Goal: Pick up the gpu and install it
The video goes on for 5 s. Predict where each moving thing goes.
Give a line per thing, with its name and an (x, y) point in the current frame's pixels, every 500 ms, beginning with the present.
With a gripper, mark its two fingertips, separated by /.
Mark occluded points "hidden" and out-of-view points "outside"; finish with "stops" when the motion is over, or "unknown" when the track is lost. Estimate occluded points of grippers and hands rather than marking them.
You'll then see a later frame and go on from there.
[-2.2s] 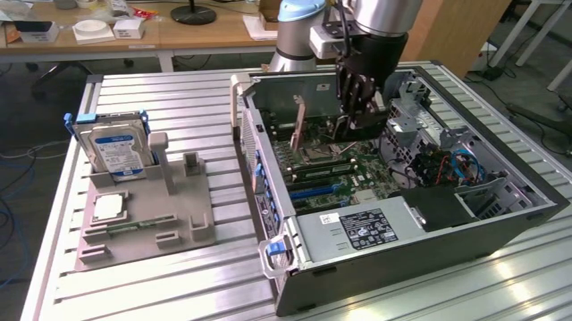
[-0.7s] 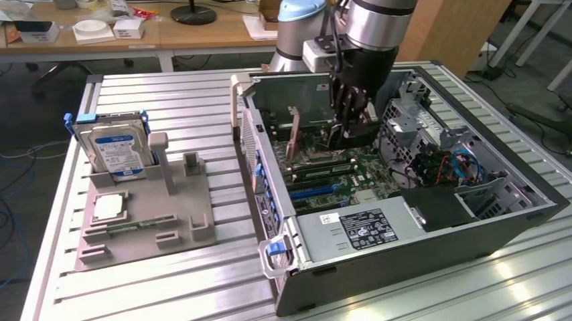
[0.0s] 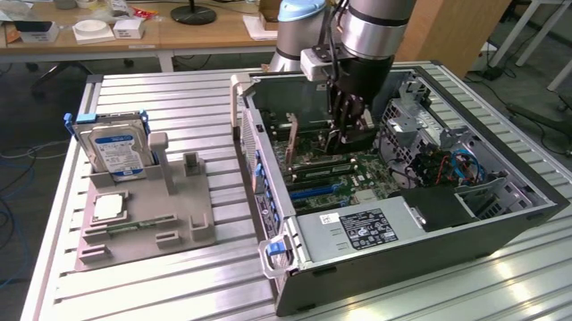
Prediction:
graphics card with metal bracket: (332, 142) (330, 146) (328, 151) (326, 155) (325, 159) (324, 161) (324, 163) stops
gripper: (336, 142)/(340, 149) (334, 146)/(338, 153) (331, 150)/(335, 157) (329, 153)/(333, 160) (328, 157)/(331, 164) (326, 160)/(330, 167) stops

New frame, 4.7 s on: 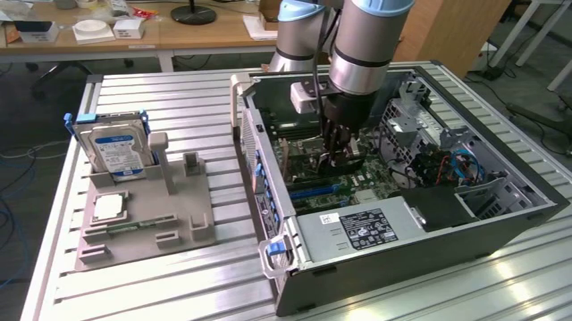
gripper: (327, 163)/(331, 170) (326, 164)/(329, 171) (325, 165)/(329, 172) (325, 167)/(328, 174) (324, 169)/(327, 176) (324, 170)/(327, 177) (324, 171)/(327, 179) stops

